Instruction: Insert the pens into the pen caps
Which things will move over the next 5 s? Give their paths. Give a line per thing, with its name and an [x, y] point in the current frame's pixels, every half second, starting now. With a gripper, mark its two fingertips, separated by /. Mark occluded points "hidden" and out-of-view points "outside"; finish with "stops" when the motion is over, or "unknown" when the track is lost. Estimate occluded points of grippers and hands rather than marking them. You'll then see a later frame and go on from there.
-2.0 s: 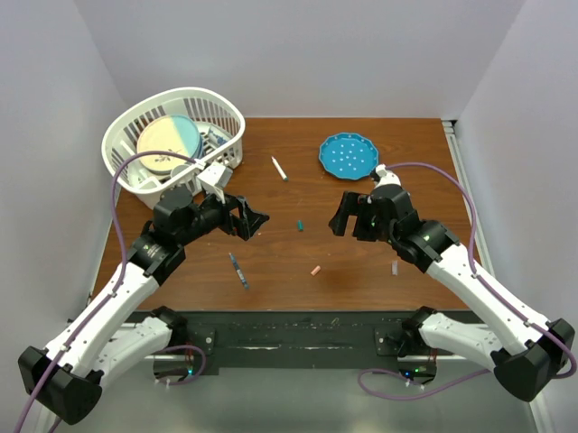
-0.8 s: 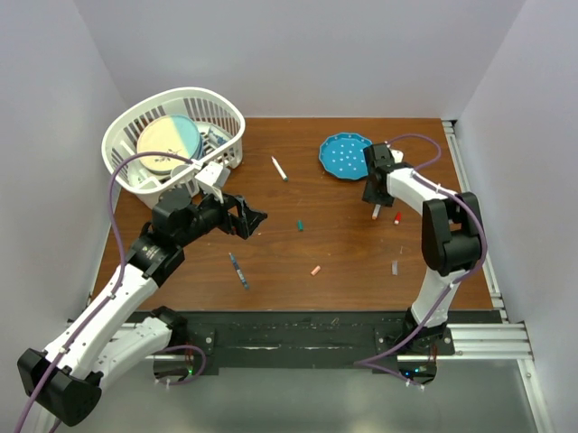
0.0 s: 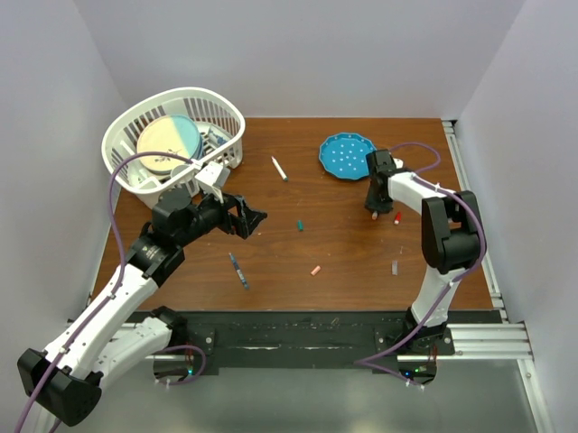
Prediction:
white pen with orange tip: [378, 204] [361, 211] [324, 210] [302, 208] [296, 211] [294, 227] [295, 228] [297, 227] [300, 222] [296, 218] [239, 194]
robot's left gripper: [241, 199]/[265, 213] [252, 205]/[272, 215] [275, 209]/[289, 211] [293, 200]/[302, 203] [306, 209]/[306, 209] [304, 227]/[305, 227] [304, 229]/[305, 230] [306, 230]/[306, 231] [303, 234]/[305, 239] [300, 236]/[300, 237] [244, 208]/[246, 209]
robot's right gripper: [374, 209]/[380, 211] [367, 220]/[370, 221] [321, 216]/[323, 216] [300, 218]/[302, 217] [294, 220]/[301, 219] [303, 207]/[313, 206] [297, 211]/[304, 210] [295, 214]/[296, 214] [300, 207]/[301, 206] [300, 210]/[316, 206] [317, 234]/[333, 219]

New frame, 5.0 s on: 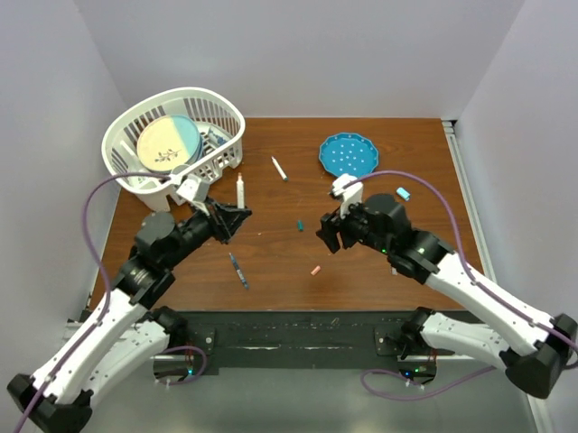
white pen with orange tip: [240, 194] [225, 196] [213, 197] [211, 196] [209, 196] [205, 197] [204, 197] [206, 197] [231, 211] [255, 224] [273, 234]
orange pen cap: [315, 271] hidden hidden hidden hidden hidden hidden hidden hidden hidden [291, 203]
robot's left gripper: [248, 208]/[249, 209] [229, 209]/[231, 210] [222, 208]/[224, 208] [220, 207]/[222, 208] [219, 207]/[221, 208] [215, 206]/[217, 207] [214, 206]/[216, 207] [216, 207]/[218, 208] [233, 217]/[235, 217] [265, 243]/[266, 244] [278, 251]/[279, 252]
robot's right gripper: [317, 231]/[333, 217] [317, 268]/[320, 249] [316, 273]/[316, 256] [316, 276]/[316, 260] [313, 270]/[313, 261] [309, 265]/[310, 259] [312, 264]/[314, 259] [313, 261]/[313, 260] [314, 257]/[314, 257] [308, 235]/[308, 235] [292, 203]/[292, 203]

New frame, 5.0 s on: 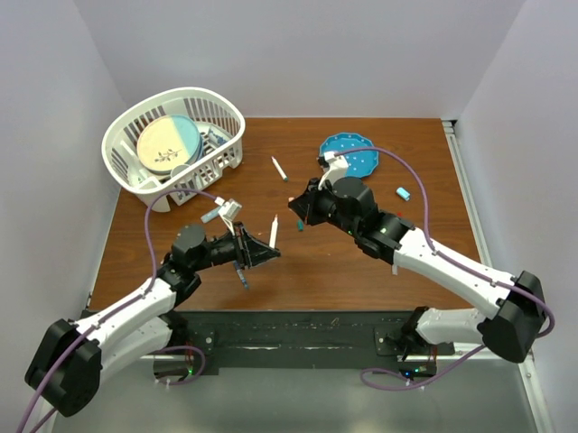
orange pen cap: [291, 203] [281, 203] [281, 203] [282, 206] [283, 208] [283, 203] [281, 202] [279, 205] [281, 211] [280, 208] [278, 207]
robot's right gripper: [292, 203]/[292, 203] [282, 202]/[282, 202] [281, 202]/[281, 202] [282, 208]/[282, 208] [283, 207]/[283, 207] [283, 202]/[283, 202] [282, 200]/[282, 200] [279, 205]/[279, 205] [281, 212]/[281, 212] [273, 218]/[279, 217] [267, 214]/[280, 209]

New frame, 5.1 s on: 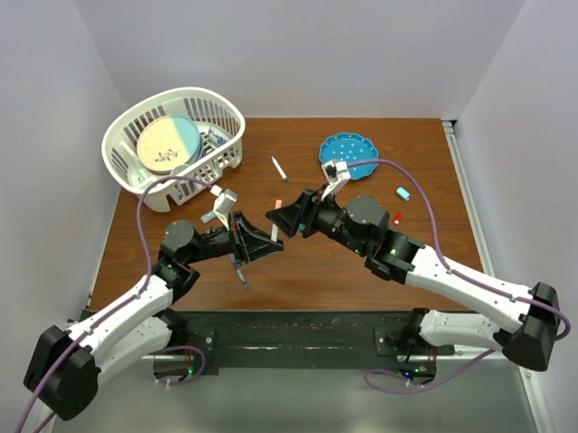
white pen with orange tip: [275, 226] [275, 228] [280, 232] [284, 237] [284, 239] [278, 237] [272, 239] [273, 234] [265, 206] [278, 228] [277, 238]
orange pen cap: [278, 207] hidden [284, 215] [287, 219] [287, 221] [281, 219] [275, 222] [278, 219] [269, 190] [280, 212] [276, 223]
robot's left gripper: [282, 244]/[283, 245] [282, 246]/[283, 248] [285, 247]/[286, 248] [288, 254]/[289, 255] [288, 254]/[288, 254] [282, 252]/[282, 253] [278, 253]/[277, 254] [275, 248]/[275, 250] [266, 222]/[267, 223] [278, 244]/[280, 243] [278, 251]/[281, 250]
robot's right gripper: [267, 212]/[281, 207] [272, 205]/[279, 202] [278, 211]/[279, 210] [284, 222]/[285, 221] [281, 221]/[282, 221] [273, 223]/[274, 222] [266, 227]/[266, 227] [274, 222]/[275, 221] [280, 248]/[297, 237] [310, 246]/[333, 240] [319, 247]/[343, 242]

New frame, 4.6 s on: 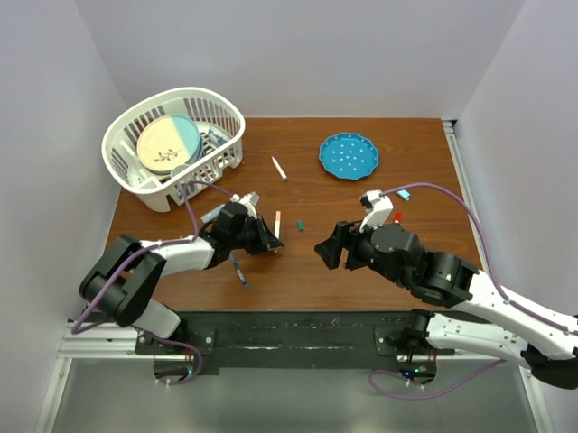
white pen with teal end: [279, 169] [279, 169] hidden hidden hidden hidden hidden [302, 197] [287, 205] [280, 223] [282, 237]
robot's left gripper: [279, 245]/[281, 245] [278, 251]/[283, 249] [259, 245]/[274, 242] [240, 235]/[265, 239] [225, 231]/[253, 236] [220, 231]/[247, 235] [236, 231]/[259, 231] [269, 215]/[285, 213] [279, 201]/[290, 200] [287, 212]/[288, 213] [293, 236]/[294, 238]
robot's right gripper: [316, 246]/[338, 241] [319, 248]/[343, 242] [308, 204]/[330, 200] [282, 177]/[296, 173] [276, 171]/[285, 169] [284, 173]/[286, 172] [301, 199]/[303, 199] [303, 205]/[305, 205] [285, 216]/[286, 215] [281, 224]/[290, 221] [281, 212]/[288, 209]

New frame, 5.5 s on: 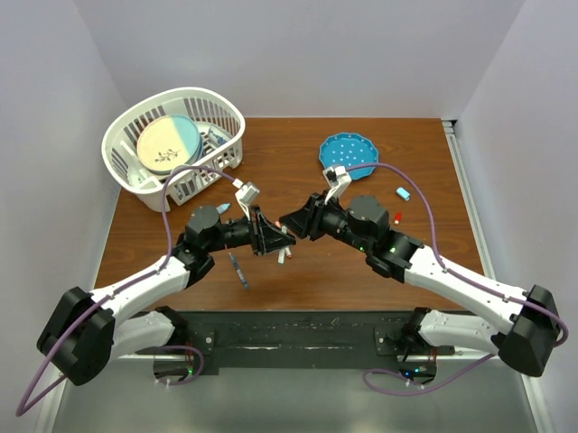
white pen with teal end: [283, 243] [284, 241] [285, 237] [284, 233] [270, 230] [249, 224] [246, 226] stops
robot's left gripper: [294, 238]/[295, 240] [294, 237]/[295, 238] [292, 236]/[295, 241] [293, 241]/[293, 242] [273, 235]/[274, 235] [251, 231]/[252, 232] stops
robot's right gripper: [280, 218]/[286, 215] [282, 220]/[282, 220] [286, 214]/[286, 214] [287, 212]/[287, 212] [299, 212]/[309, 210] [302, 220]/[312, 219] [296, 224]/[306, 222] [284, 226]/[294, 223] [285, 234]/[293, 231] [293, 221]/[305, 222] [296, 229]/[305, 229]

